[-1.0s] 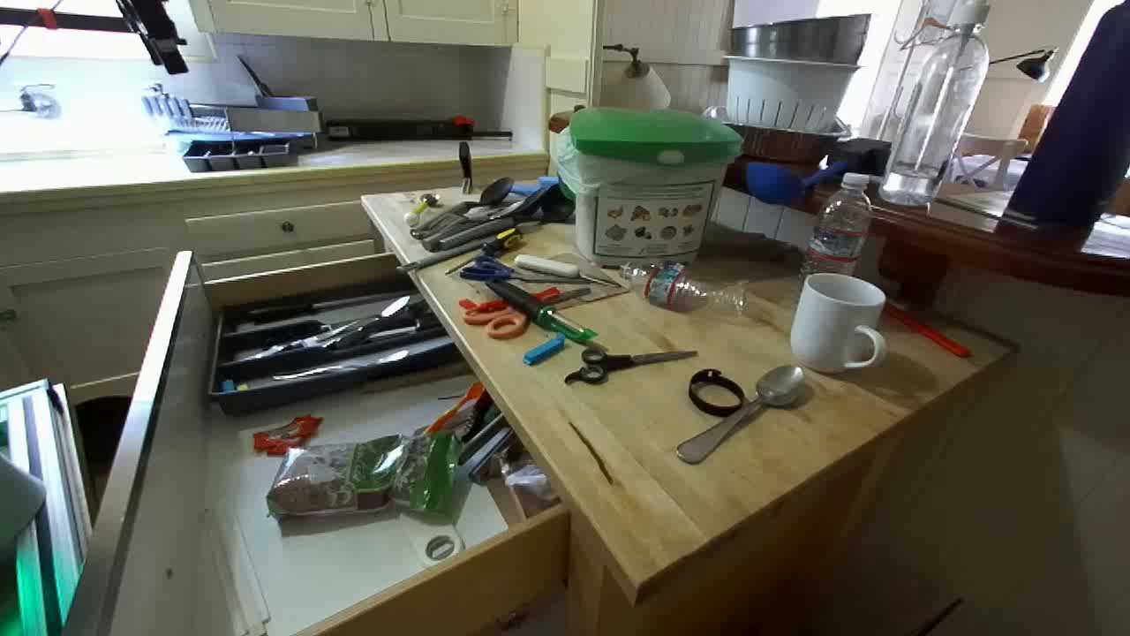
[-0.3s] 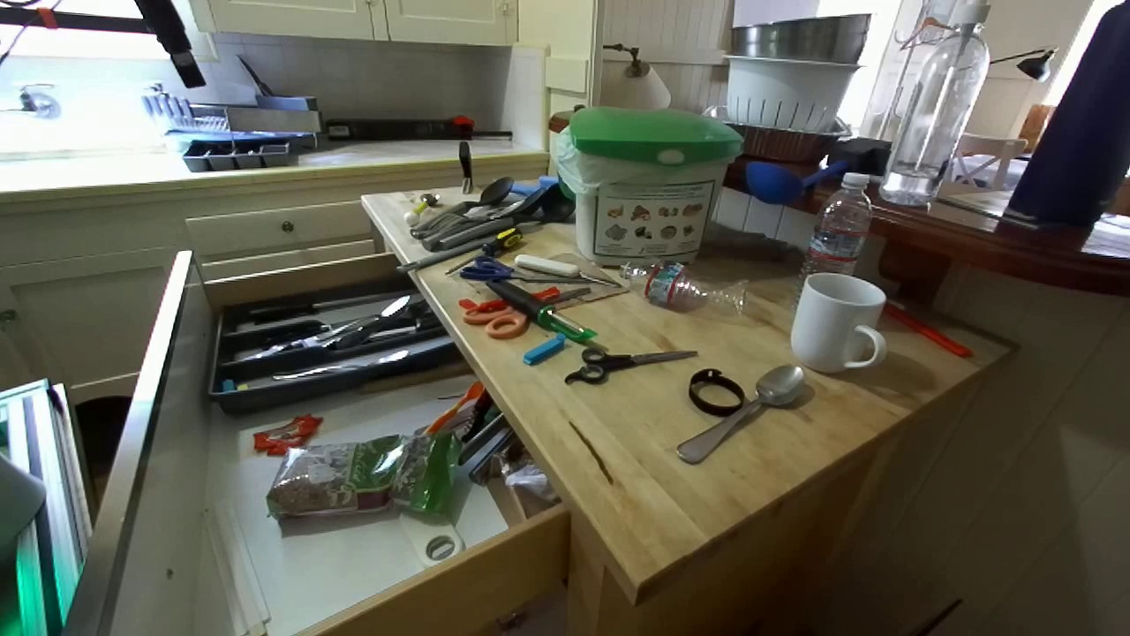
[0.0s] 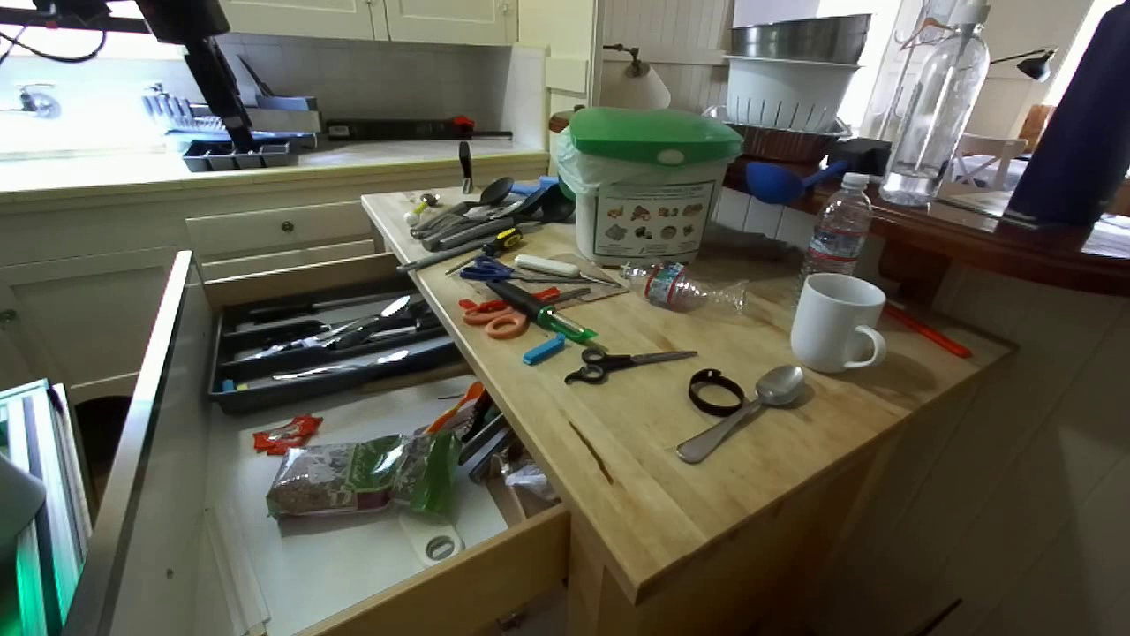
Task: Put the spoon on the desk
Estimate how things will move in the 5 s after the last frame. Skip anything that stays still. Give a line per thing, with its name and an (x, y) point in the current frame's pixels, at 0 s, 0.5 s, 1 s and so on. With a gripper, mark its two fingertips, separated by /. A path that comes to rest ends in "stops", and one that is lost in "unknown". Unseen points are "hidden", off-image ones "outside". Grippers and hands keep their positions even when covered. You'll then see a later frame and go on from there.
large metal spoon: (341, 366) (341, 366) (341, 366) (341, 366) (341, 366) (341, 366) (341, 366) (335, 359) (316, 338) (297, 317) (294, 275)
gripper: (250, 149)/(248, 133) (285, 229)/(284, 208) (299, 250)/(302, 224) (338, 320)/(347, 290) (346, 344)/(352, 330) (345, 350)/(356, 323) (343, 368)/(354, 345) (348, 375)/(353, 364) (350, 364)/(351, 362) (313, 339)/(313, 337) (280, 294)/(279, 294)

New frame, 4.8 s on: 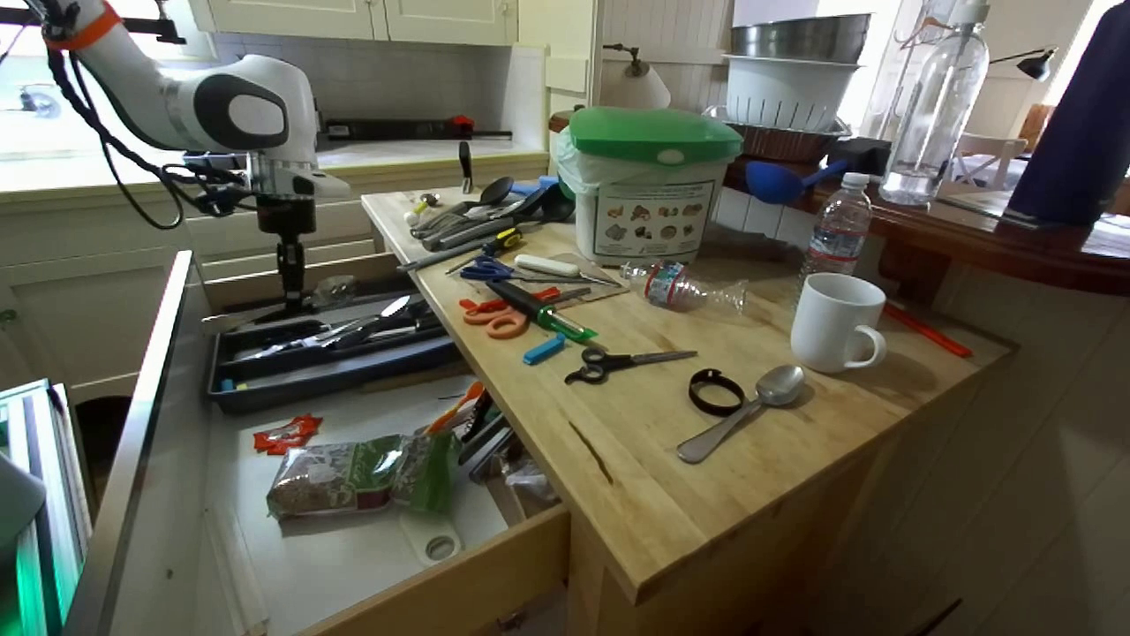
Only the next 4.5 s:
large metal spoon: (286, 304) (306, 232) (363, 176) (398, 163) (457, 172) (487, 188) (502, 206) (518, 223) (524, 233) (538, 268)
gripper: (297, 313)/(296, 312) (298, 247)/(297, 247) (386, 172)/(385, 172) (397, 175)/(396, 175) (477, 169)/(476, 169) (483, 205)/(482, 205) (517, 201)/(515, 201) (530, 225)/(528, 226) (540, 234)/(537, 235) (550, 209)/(529, 222)

